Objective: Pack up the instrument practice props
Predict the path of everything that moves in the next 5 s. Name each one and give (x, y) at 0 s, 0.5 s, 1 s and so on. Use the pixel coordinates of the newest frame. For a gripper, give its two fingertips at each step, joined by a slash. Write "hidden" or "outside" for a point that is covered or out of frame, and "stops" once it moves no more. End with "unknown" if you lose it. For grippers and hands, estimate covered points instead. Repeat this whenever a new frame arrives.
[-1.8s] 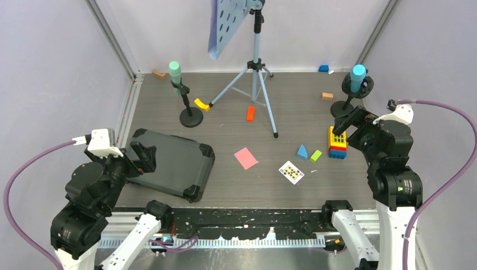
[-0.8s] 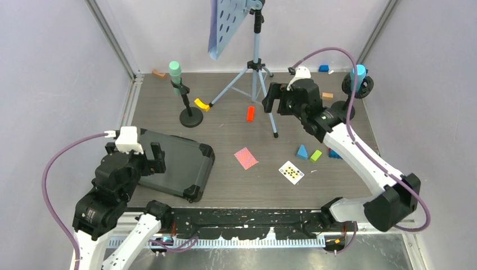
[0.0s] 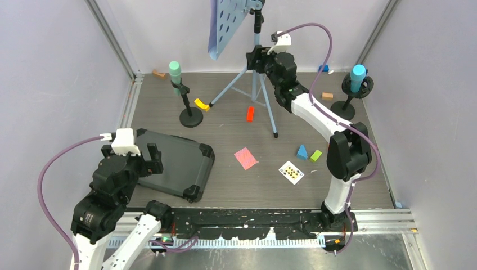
light blue tripod music stand: (244, 56) (244, 56) (247, 59) (254, 65) (268, 81) (279, 101) (282, 107) stops
lavender sheet music page: (213, 21) (213, 21) (219, 21) (234, 21) (270, 27) (296, 32) (303, 35) stops
lavender sheet music page: hidden hidden hidden (230, 41) (259, 62) (286, 74) (293, 79) stops
robot's left gripper: (132, 152)/(160, 151) (132, 151)/(160, 150) (132, 151)/(160, 151) (134, 150)/(162, 150) (146, 149)/(172, 152) (150, 151)/(175, 154) (154, 151)/(178, 155) (156, 150)/(180, 154) (169, 143)/(191, 147) (173, 143)/(194, 147) (173, 145)/(194, 149)
robot's right gripper: (248, 54)/(265, 53) (247, 49)/(258, 47) (250, 50)/(254, 49) (258, 66)/(262, 64) (270, 89)/(275, 87) (280, 110)/(285, 107) (277, 128)/(291, 117) (283, 130)/(301, 119) (291, 126)/(310, 118) (299, 116)/(316, 118) (284, 130)/(303, 130)

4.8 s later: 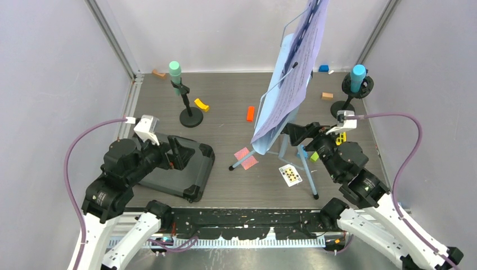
light blue tripod music stand: (281, 107) (281, 107) (278, 106) (276, 104) (278, 103) (290, 96) (296, 89) (293, 84) (298, 87) stops
lavender sheet music page: (303, 36) (302, 36) (299, 36) (297, 36) (298, 36) (298, 36) (288, 31) (276, 28) (284, 30) stops
lavender sheet music page: (293, 79) (291, 79) (288, 78) (285, 77) (289, 77) (308, 78) (315, 70) (314, 63) (321, 66) stops
robot's left gripper: (173, 145)/(194, 149) (173, 146)/(194, 150) (171, 150)/(192, 155) (169, 152)/(191, 157) stops
robot's right gripper: (288, 124)/(306, 125) (275, 135)/(296, 135) (269, 131)/(295, 135) (276, 125)/(297, 132) (280, 125)/(299, 131) (279, 125)/(299, 127) (277, 119)/(295, 117) (268, 111)/(285, 107) (271, 117)/(292, 113) (276, 124)/(299, 119) (287, 129)/(310, 125)

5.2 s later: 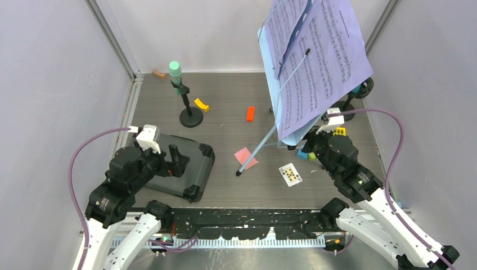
light blue tripod music stand: (299, 88) (299, 88) (299, 88) (299, 88) (301, 88) (308, 88) (311, 88) stops
lavender sheet music page: (323, 67) (323, 67) (323, 67) (323, 67) (327, 65) (342, 61) (351, 59) (358, 57) (365, 57) (363, 55) (361, 54)
robot's right gripper: (285, 131)/(308, 128) (265, 137)/(287, 135) (267, 130)/(290, 132) (269, 125)/(289, 129) (274, 122)/(286, 124) (275, 122)/(281, 123) (277, 121)/(283, 122) (274, 132)/(291, 130) (280, 127)/(299, 128) (279, 119)/(297, 121) (285, 116)/(297, 118)

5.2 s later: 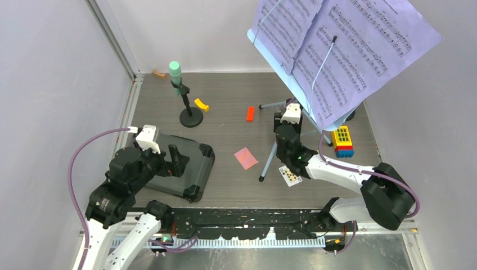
light blue tripod music stand: (313, 87) (307, 86) (285, 83) (270, 81) (260, 79) stops
lavender sheet music page: (286, 25) (278, 27) (252, 30) (234, 33) (226, 35) stops
lavender sheet music page: (360, 53) (360, 52) (340, 46) (326, 42) (316, 40) stops
red-orange rectangular block: (250, 114) (250, 115) (244, 119) stops
robot's left gripper: (166, 153)/(189, 156) (166, 153)/(189, 156) (166, 153)/(189, 156) (166, 153)/(189, 156) (166, 153)/(188, 156) (166, 153)/(188, 156) (166, 153)/(188, 156) (166, 153)/(188, 156) (144, 125)/(170, 128) (138, 87)/(166, 92) (166, 60)/(187, 68)
robot's right gripper: (283, 116)/(295, 117) (276, 119)/(288, 118) (264, 121)/(274, 117) (248, 124)/(255, 117) (247, 125)/(254, 117) (249, 137)/(259, 126) (249, 134)/(262, 122) (274, 136)/(290, 129) (304, 141)/(315, 138) (330, 112)/(341, 106) (305, 55)/(317, 54)

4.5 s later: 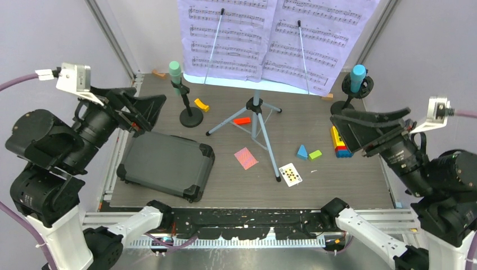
robot's left gripper: (138, 87)/(166, 93) (166, 60)/(187, 69) (189, 53)/(205, 60) (196, 46)/(208, 50) (212, 46)/(223, 49) (217, 44)/(224, 46) (221, 46)/(223, 46) (222, 46)/(223, 46) (223, 46)/(223, 46) (223, 47)/(224, 47) (220, 50)/(220, 50)
robot's right gripper: (331, 112)/(341, 106) (306, 56)/(318, 55) (283, 30)/(295, 31) (284, 20)/(295, 21) (286, 20)/(297, 21) (287, 18)/(297, 18) (272, 15)/(283, 15) (269, 12)/(277, 11) (265, 12)/(270, 11) (264, 11)/(265, 11) (269, 10)/(269, 10)

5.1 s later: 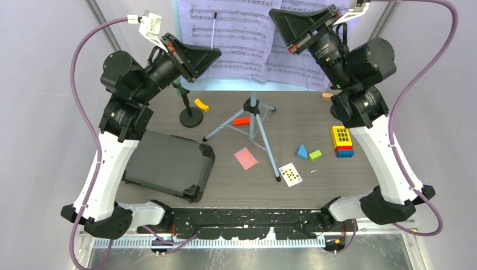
lavender sheet music page: (227, 37) (271, 42) (305, 56) (291, 102) (280, 134) (294, 146) (307, 157) (305, 149) (302, 149) (293, 147) (287, 145)
robot's left gripper: (219, 50)/(220, 50) (219, 51)/(220, 52) (211, 53)/(221, 57) (181, 74)/(198, 86) (182, 124)/(197, 139) (185, 131)/(200, 143) (185, 135)/(201, 145) (184, 136)/(200, 146) (185, 137)/(201, 147) (183, 138)/(200, 148) (181, 138)/(199, 147)
robot's right gripper: (272, 10)/(272, 10) (319, 21)/(319, 21) (345, 62)/(345, 62) (332, 100)/(332, 100) (312, 126)/(312, 126) (323, 137)/(323, 137) (321, 142)/(321, 142) (323, 136)/(323, 136) (321, 133)/(322, 133) (316, 129)/(328, 129) (324, 125)/(337, 129)

